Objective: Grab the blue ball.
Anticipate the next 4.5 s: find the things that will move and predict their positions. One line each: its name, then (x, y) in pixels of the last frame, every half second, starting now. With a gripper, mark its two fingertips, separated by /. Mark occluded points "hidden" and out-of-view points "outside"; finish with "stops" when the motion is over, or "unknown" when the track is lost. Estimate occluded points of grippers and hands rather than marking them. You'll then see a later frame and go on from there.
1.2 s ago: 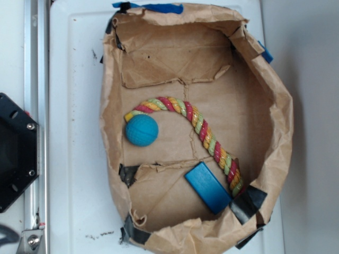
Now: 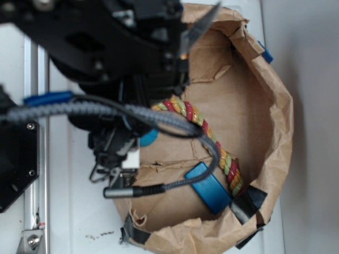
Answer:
robot's right gripper: (131, 83)/(129, 159) (140, 88)/(143, 151) (148, 96)/(153, 145) (139, 105)/(143, 155) (146, 105)/(153, 153) (145, 113)/(152, 159) (142, 115)/(147, 161) (148, 120)/(153, 163) (150, 126)/(153, 155) (150, 103)/(154, 133)

